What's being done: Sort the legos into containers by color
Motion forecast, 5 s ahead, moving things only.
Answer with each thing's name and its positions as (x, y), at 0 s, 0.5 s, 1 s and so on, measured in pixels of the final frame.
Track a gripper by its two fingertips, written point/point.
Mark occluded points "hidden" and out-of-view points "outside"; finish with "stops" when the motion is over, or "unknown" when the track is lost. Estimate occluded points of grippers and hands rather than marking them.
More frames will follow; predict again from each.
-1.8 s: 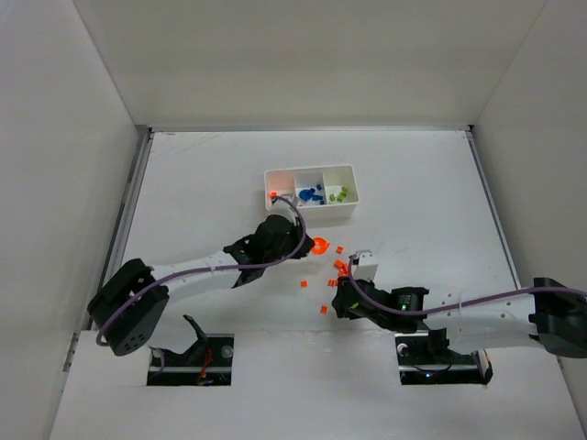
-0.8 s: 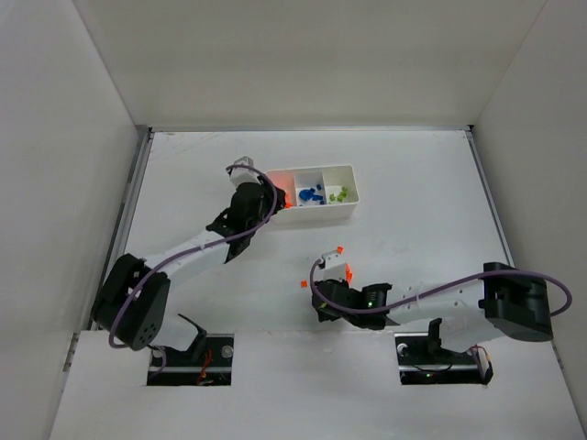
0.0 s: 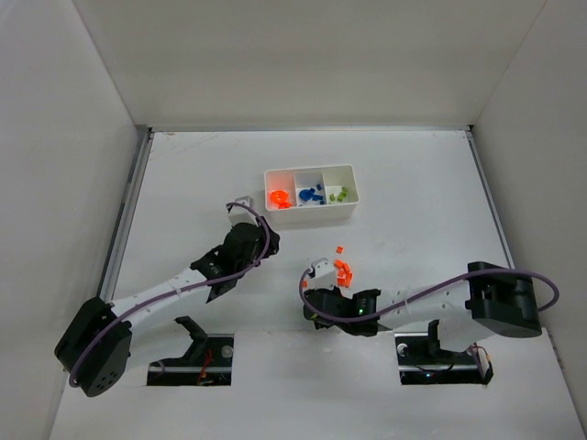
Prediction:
robot's left gripper: (267, 237)/(277, 236) (269, 243)/(279, 242) (267, 252)/(277, 251) (266, 264)/(276, 263) (286, 275)/(297, 275) (294, 277)/(305, 278) (300, 281)/(309, 282) (302, 280)/(307, 280) (294, 238)/(299, 237) (281, 182)/(286, 179) (278, 184)/(291, 180)
robot's right gripper: (312, 313)/(322, 308) (319, 311)/(322, 309) (318, 279)/(321, 278) (280, 196)/(283, 195) (276, 190)/(286, 188) (334, 207)/(345, 207) (343, 219)/(354, 219) (348, 227)/(359, 228) (345, 264)/(356, 264) (340, 291)/(353, 290) (340, 297)/(350, 295)

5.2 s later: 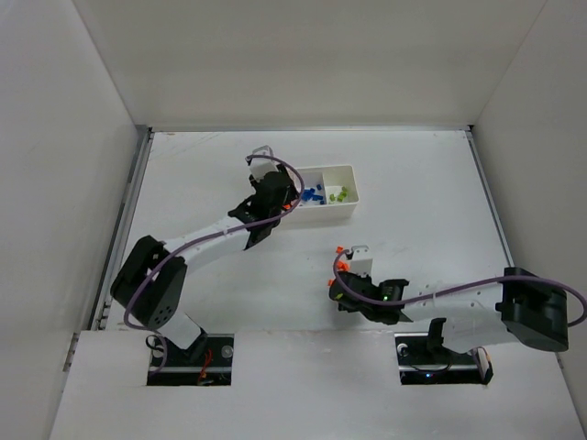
robot's left gripper: (279, 186)/(291, 182) (274, 202)/(287, 199) (275, 207)/(287, 204) (274, 208)/(287, 205) (275, 210)/(288, 207) (264, 212)/(276, 209) (250, 232)/(262, 229) (252, 238)/(265, 235) (253, 238)/(266, 236) (254, 237)/(266, 235) (251, 243)/(264, 241)
robot's right gripper: (339, 296)/(349, 295) (334, 294)/(343, 293) (330, 293)/(339, 292) (330, 299)/(338, 298) (332, 299)/(338, 298) (334, 291)/(336, 291) (311, 220)/(314, 220) (310, 301)/(321, 297) (317, 305)/(327, 303) (321, 303)/(324, 302) (316, 266)/(320, 266)

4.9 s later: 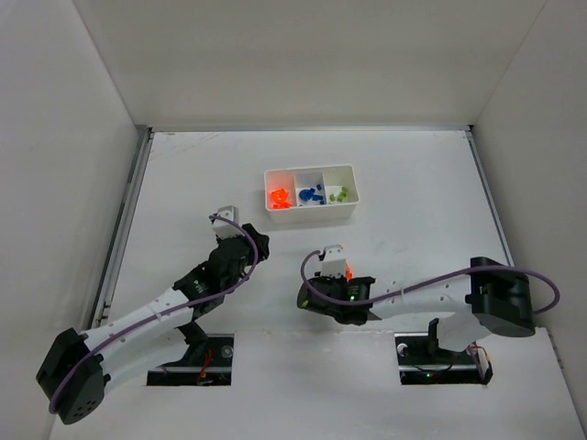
robot's left gripper: (253, 238)/(266, 236) (257, 257)/(270, 255) (281, 278)/(294, 280) (316, 285)/(329, 290) (328, 282)/(340, 286) (328, 278)/(333, 280) (299, 231)/(304, 231) (280, 198)/(285, 196) (282, 196)/(294, 194) (279, 209)/(291, 208) (272, 219)/(284, 218)
robot's right gripper: (322, 296)/(326, 295) (295, 201)/(299, 201) (278, 189)/(287, 188) (314, 199)/(323, 199) (346, 227)/(354, 227) (354, 242)/(362, 243) (337, 275)/(346, 273) (335, 282)/(347, 279) (332, 280)/(343, 277) stops

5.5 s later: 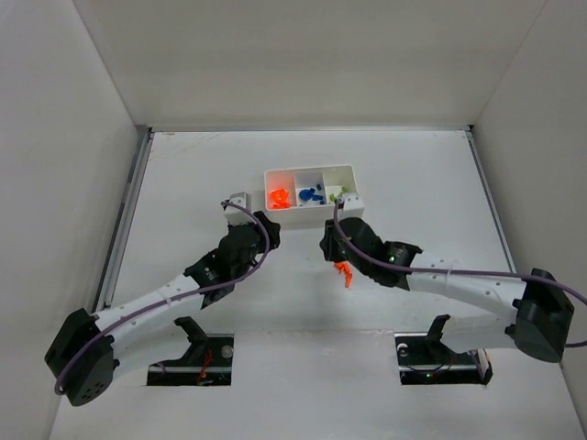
robot's left gripper: (265, 226)/(277, 224) (276, 252)/(287, 251) (300, 275)/(312, 277) (342, 283)/(352, 288) (347, 284)/(352, 286) (336, 255)/(339, 256) (329, 268)/(334, 269) (318, 269)/(325, 271) (317, 266)/(324, 267) (314, 267)/(323, 268) (327, 274)/(337, 277)
robot's right gripper: (322, 242)/(329, 241) (285, 189)/(291, 189) (282, 185)/(294, 184) (335, 200)/(342, 201) (357, 225)/(365, 226) (357, 252)/(365, 253) (351, 272)/(359, 272) (344, 277)/(352, 277) (339, 280)/(348, 279) (341, 279)/(342, 278) (359, 257)/(360, 257)

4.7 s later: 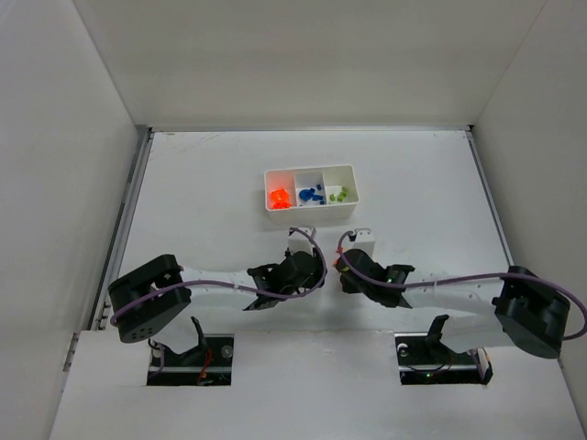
small orange lego brick: hidden (340, 269) hidden hidden hidden hidden hidden (261, 237) hidden hidden hidden
robot's left gripper: (316, 268)/(326, 270) (331, 272)/(341, 276) (340, 267)/(343, 268) (319, 259)/(322, 259) (271, 232)/(274, 232) (259, 214)/(262, 213) (275, 191)/(278, 190) (248, 237)/(258, 234) (251, 240)/(261, 238) (257, 234)/(265, 233) (259, 236)/(266, 235)
robot's right gripper: (342, 278)/(344, 278) (360, 256)/(361, 257) (359, 259)/(360, 259) (350, 251)/(351, 251) (290, 195)/(291, 195) (283, 187)/(293, 187) (339, 235)/(347, 235) (341, 247)/(350, 247) stops

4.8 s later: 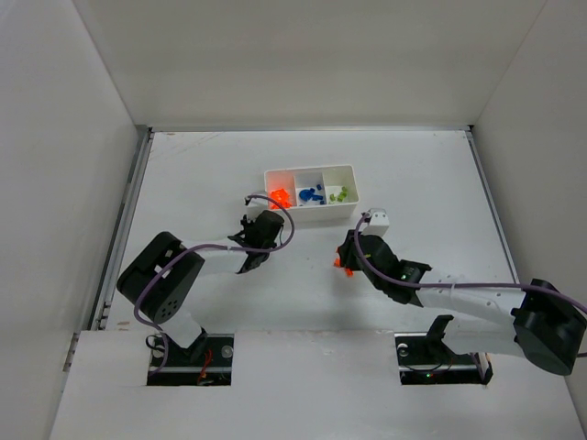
small orange lego brick: (346, 268) (346, 268) (346, 268) hidden hidden hidden hidden hidden (283, 199) stops
robot's left gripper: (259, 234)/(265, 234) (260, 237)/(265, 236) (274, 198)/(280, 197) (274, 195)/(285, 194) (274, 203)/(285, 201) (269, 233)/(281, 232) (261, 251)/(272, 250) (279, 267)/(291, 268) (318, 269)/(332, 273) (333, 263)/(347, 267) (335, 256)/(342, 258)
robot's right gripper: (339, 248)/(348, 248) (341, 248)/(350, 248) (345, 253)/(354, 254) (345, 273)/(358, 273) (341, 266)/(351, 266) (340, 260)/(342, 260) (292, 194)/(294, 194) (276, 184)/(287, 184) (332, 203)/(343, 204) (356, 239)/(367, 241) (361, 242)/(373, 246)

